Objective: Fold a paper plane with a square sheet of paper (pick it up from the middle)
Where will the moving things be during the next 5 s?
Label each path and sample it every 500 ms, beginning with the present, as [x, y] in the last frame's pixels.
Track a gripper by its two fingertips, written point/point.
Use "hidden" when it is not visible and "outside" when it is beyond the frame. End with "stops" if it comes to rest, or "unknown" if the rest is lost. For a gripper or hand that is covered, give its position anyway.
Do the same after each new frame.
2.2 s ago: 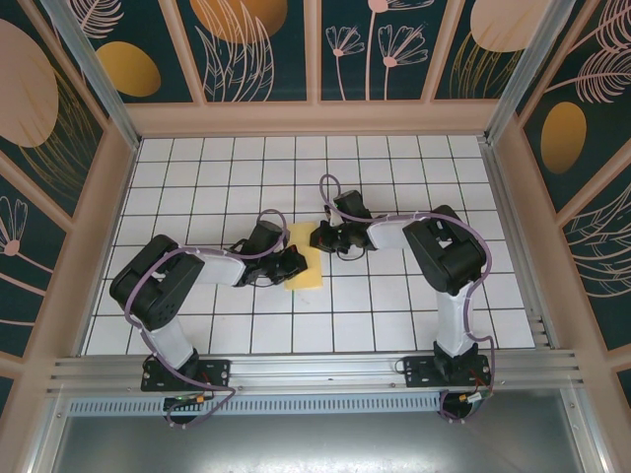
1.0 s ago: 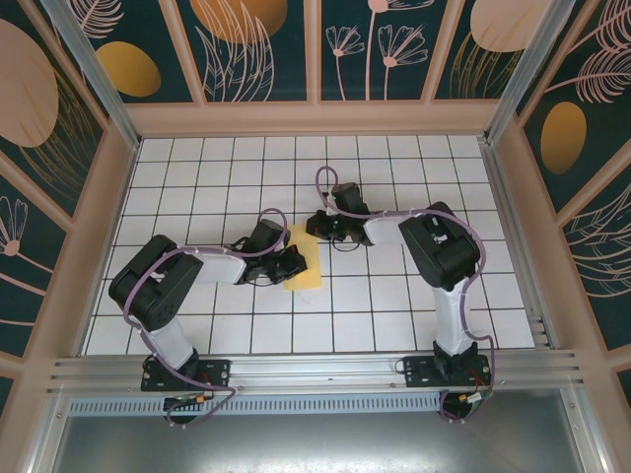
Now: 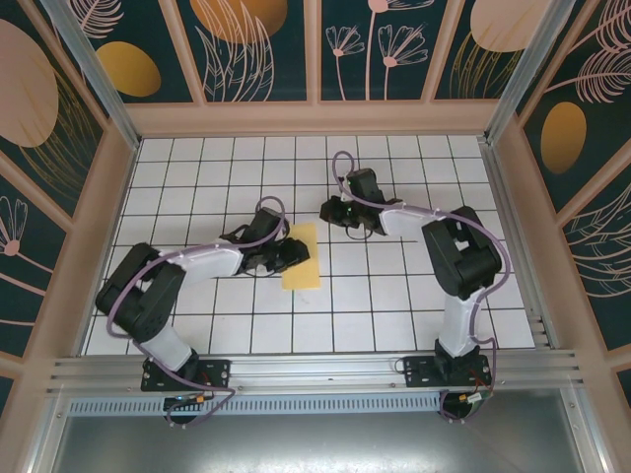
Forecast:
robot's left gripper: [297, 261]/[307, 257] [268, 279]/[287, 266] [275, 286]/[285, 278] [280, 285]/[287, 280] [282, 282]/[290, 276] [287, 269]/[297, 264] [291, 269]/[294, 268] [294, 268]/[294, 268] [290, 265]/[292, 265] [290, 285]/[298, 282] [298, 272]/[305, 269]
robot's right gripper: [321, 214]/[323, 214] [300, 257]/[305, 258] [302, 266]/[306, 267] [302, 266]/[305, 267] [302, 266]/[305, 267] [304, 266]/[307, 267] [310, 263]/[313, 265] [315, 249]/[318, 251] [311, 254]/[314, 256] stops

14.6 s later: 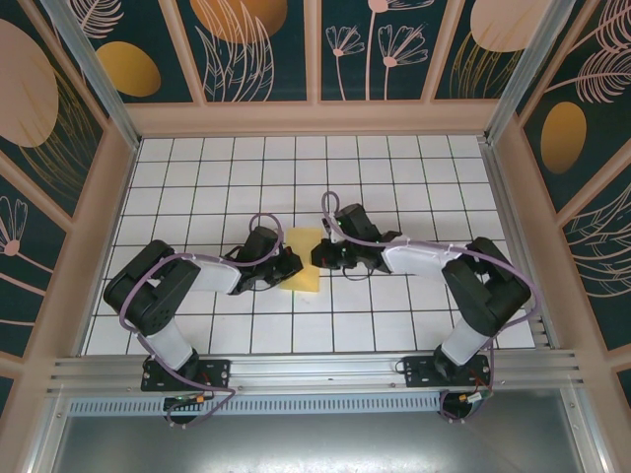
robot's right gripper: [311, 261]/[312, 261] [308, 277]/[309, 278] [306, 279]/[307, 279] [310, 283]/[310, 283] [321, 290]/[321, 290] [313, 284]/[313, 284] [323, 295]/[324, 295] [309, 279]/[309, 279] [302, 276]/[303, 276] [303, 284]/[304, 284] [320, 297]/[320, 297]

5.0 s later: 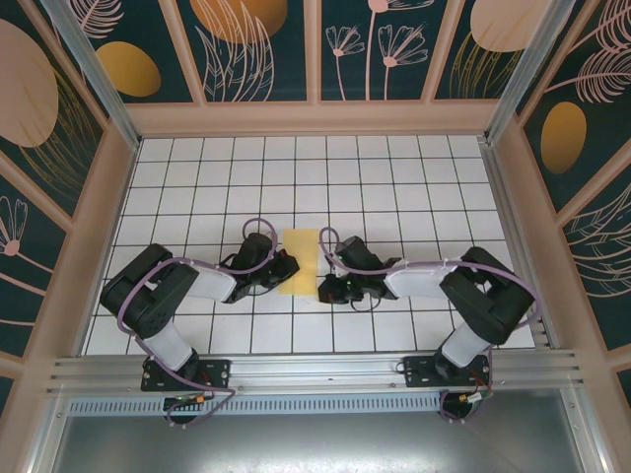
robot's left gripper: [297, 267]/[298, 267] [298, 267]/[299, 267] [297, 264]/[300, 263] [303, 273]/[303, 273] [303, 274]/[304, 273] [304, 273]/[304, 273] [301, 268]/[302, 267] [298, 264]/[300, 263] [292, 256]/[293, 255] [283, 247]/[285, 246] [270, 237]/[281, 232]
robot's right gripper: [319, 297]/[320, 297] [312, 277]/[312, 277] [312, 280]/[313, 280] [307, 286]/[308, 286] [308, 286]/[308, 286] [310, 283]/[310, 283] [312, 285]/[312, 285] [312, 285]/[313, 285] [312, 285]/[313, 285] [312, 284]/[313, 284] [319, 267]/[325, 268]

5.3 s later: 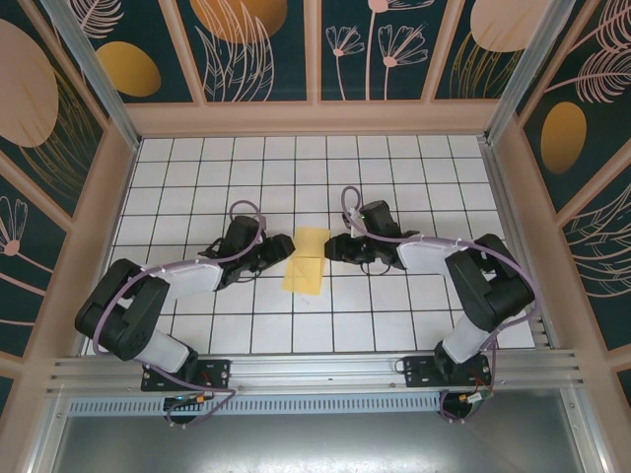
yellow sheet of paper: [307, 260] [307, 259] [308, 258] [309, 255] [309, 252] [290, 250] [266, 248] [253, 246] [280, 246] [293, 248] [297, 250]
robot's left gripper: [278, 254]/[292, 246] [289, 259]/[299, 251] [293, 263]/[302, 256] [303, 259]/[308, 255] [307, 252]/[308, 252] [278, 216]/[279, 216] [244, 226]/[245, 226] [277, 246]/[280, 246] [299, 252]/[312, 253] [311, 214]/[338, 212] [246, 237]/[273, 223]
robot's right gripper: [324, 252]/[333, 254] [317, 261]/[321, 261] [324, 257]/[325, 257] [324, 257]/[325, 257] [338, 237]/[349, 240] [362, 227]/[380, 231] [369, 229]/[387, 234] [371, 228]/[389, 234] [371, 231]/[389, 237] [368, 232]/[385, 238] [301, 242]/[309, 243]

